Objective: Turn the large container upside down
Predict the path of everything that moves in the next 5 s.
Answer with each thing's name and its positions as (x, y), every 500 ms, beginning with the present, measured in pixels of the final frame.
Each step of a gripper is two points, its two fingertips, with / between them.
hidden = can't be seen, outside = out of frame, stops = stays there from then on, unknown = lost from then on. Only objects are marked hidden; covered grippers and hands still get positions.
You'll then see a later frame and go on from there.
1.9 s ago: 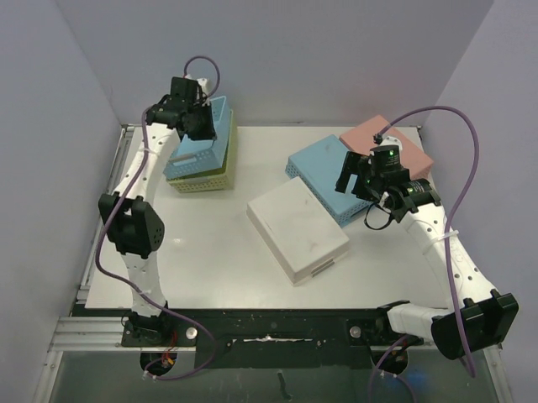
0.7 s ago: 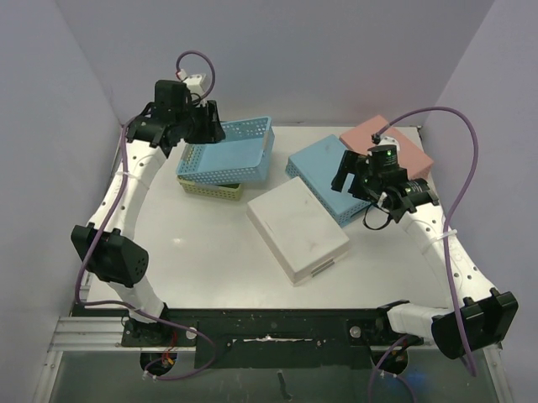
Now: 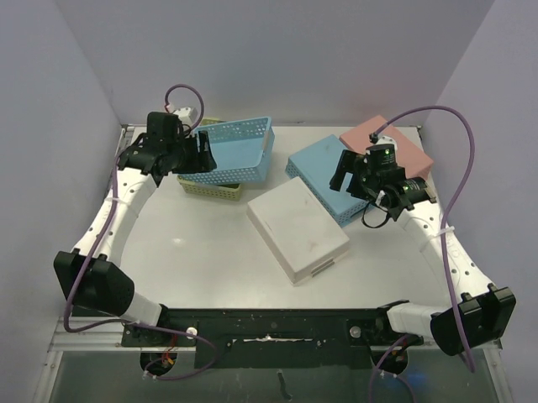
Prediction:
light blue perforated basket: (228, 152) (228, 152) (228, 152) (228, 152) (228, 152) (231, 151) (239, 134) (223, 131) (194, 159) (169, 172) (195, 170)
white container: (298, 230) (298, 230) (298, 230) (298, 230) (298, 230) (298, 230) (298, 230) (298, 230) (304, 237) (312, 247) (321, 260)
robot's left gripper: (198, 166)/(215, 165) (201, 159)/(218, 159) (208, 138)/(224, 140) (248, 156)/(265, 158) (257, 152)/(273, 154) (261, 159)/(269, 160) (263, 134)/(263, 134) (217, 143)/(217, 143) (173, 165)/(173, 165) (168, 165)/(169, 165) (195, 164)/(196, 164)
robot's right gripper: (332, 182)/(361, 191) (332, 184)/(361, 192) (334, 184)/(363, 193) (336, 185)/(365, 193) (338, 185)/(367, 193) (341, 186)/(370, 194) (342, 187)/(372, 194) (320, 175)/(348, 177) (238, 191)/(262, 187) (244, 202)/(268, 199) (276, 195)/(303, 190)

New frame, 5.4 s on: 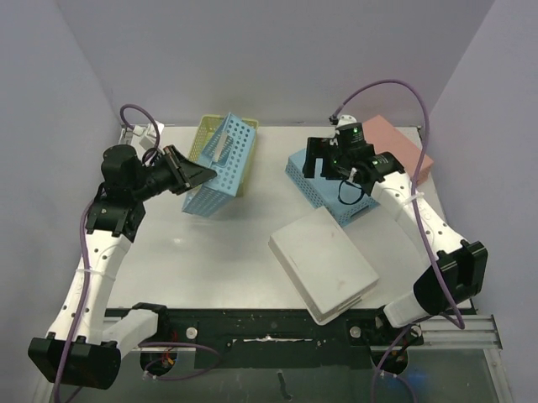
light blue perforated basket: (220, 165) (230, 168) (217, 204) (206, 204) (184, 196) (183, 196) (239, 188) (234, 193) (224, 199) (220, 211) (219, 215)
robot's left gripper: (215, 171)/(215, 171) (209, 169)/(209, 169) (197, 197)/(197, 196) (187, 201)/(188, 201) (162, 194)/(162, 193) (172, 189)/(173, 188) (207, 183)/(207, 183) (194, 187)/(194, 187) (162, 221)/(176, 206) (139, 193)/(156, 177) (202, 156)/(226, 152)
robot's right gripper: (303, 170)/(332, 171) (308, 180)/(336, 181) (310, 183)/(338, 184) (312, 187)/(341, 188) (317, 186)/(345, 187) (322, 184)/(350, 186) stops

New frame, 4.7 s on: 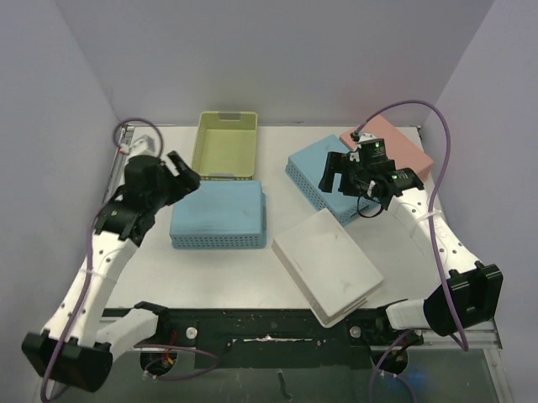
yellow-green perforated basket: (225, 145) (225, 145) (225, 145) (232, 142) (246, 135) (259, 124) (246, 131) (231, 139) (220, 144) (210, 149) (202, 154)
robot's left gripper: (177, 187)/(197, 176) (212, 147)/(235, 144) (241, 140)/(260, 139) (253, 154)/(253, 154) (259, 133)/(259, 133) (262, 121)/(262, 121) (236, 125)/(236, 125) (224, 135)/(224, 132) (191, 148)/(192, 144) (170, 140)/(179, 134) (191, 164)/(202, 161)
robot's right gripper: (321, 185)/(348, 189) (321, 185)/(349, 190) (326, 188)/(355, 193) (324, 184)/(353, 189) (324, 182)/(353, 187) (327, 184)/(356, 189) (327, 185)/(356, 190) (326, 185)/(355, 190) (323, 184)/(352, 189) (326, 182)/(354, 188) (354, 179)/(384, 186)

